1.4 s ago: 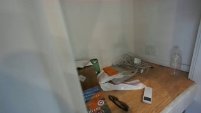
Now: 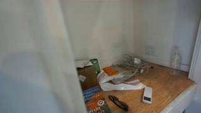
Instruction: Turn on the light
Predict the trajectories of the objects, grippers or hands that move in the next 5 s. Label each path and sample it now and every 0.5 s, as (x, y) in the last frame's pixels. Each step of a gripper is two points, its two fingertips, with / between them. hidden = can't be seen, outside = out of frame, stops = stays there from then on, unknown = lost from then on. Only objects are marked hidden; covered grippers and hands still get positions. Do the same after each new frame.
gripper: outside outside/(195, 37) (192, 30)/(174, 36) (179, 32)/(162, 38) (163, 38)/(153, 40) (154, 43)/(152, 43) (153, 46)/(153, 46) (153, 47)/(153, 47) (154, 47)/(154, 47) (151, 48)/(151, 48) (150, 49)/(150, 49)

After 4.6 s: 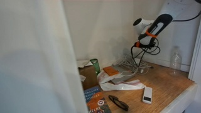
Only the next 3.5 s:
gripper: (150, 49)/(150, 49) (150, 50)/(150, 50) (152, 49)/(152, 49) (152, 50)/(152, 50) (147, 52)/(145, 52) (143, 50)/(137, 50) (147, 48)/(136, 49) (153, 47)/(142, 49)

